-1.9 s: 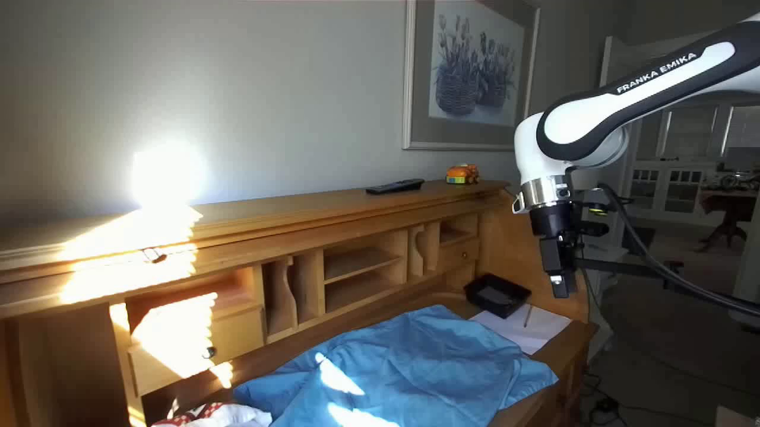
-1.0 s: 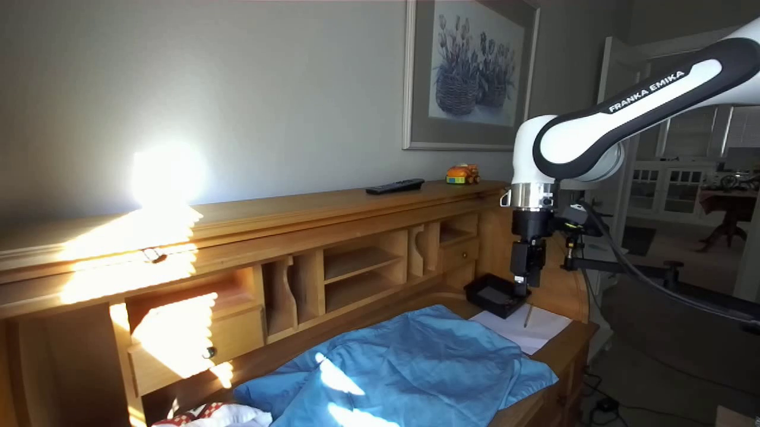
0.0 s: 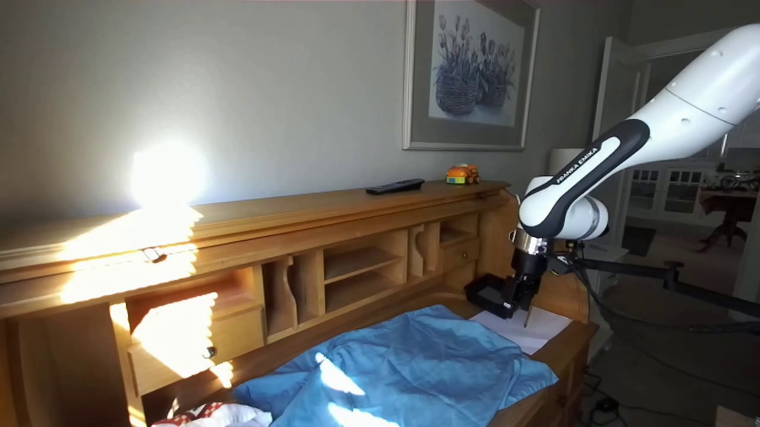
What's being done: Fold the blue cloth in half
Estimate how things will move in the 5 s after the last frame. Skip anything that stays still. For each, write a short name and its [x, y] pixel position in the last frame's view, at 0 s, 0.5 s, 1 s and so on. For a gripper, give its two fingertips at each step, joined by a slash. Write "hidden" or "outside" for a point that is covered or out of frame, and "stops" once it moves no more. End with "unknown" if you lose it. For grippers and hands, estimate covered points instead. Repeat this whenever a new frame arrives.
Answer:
gripper: [523, 310]/[507, 316] [525, 314]/[510, 321] [518, 321]/[504, 327] [505, 327]/[494, 333] [497, 330]/[487, 336] [491, 336]/[482, 341] [484, 342]/[482, 343] [485, 341]/[485, 341] [476, 315]/[476, 315] [458, 295]/[458, 295] [441, 313]/[441, 313]

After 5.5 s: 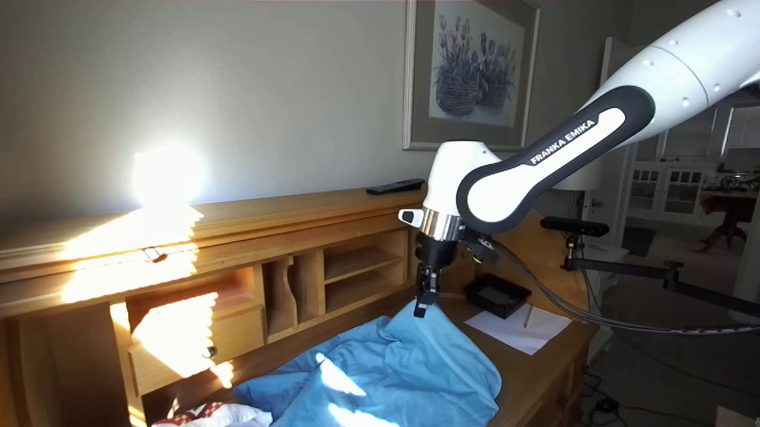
blue cloth: [384, 378] [366, 386] [350, 393] [343, 400] [341, 401] stops
gripper: [417, 314]/[417, 314] [381, 317]/[381, 318] [343, 343]/[343, 344] [318, 377]/[318, 378] [305, 409]/[305, 410] outside outside outside outside [388, 368]/[401, 402] [436, 317]/[450, 346]

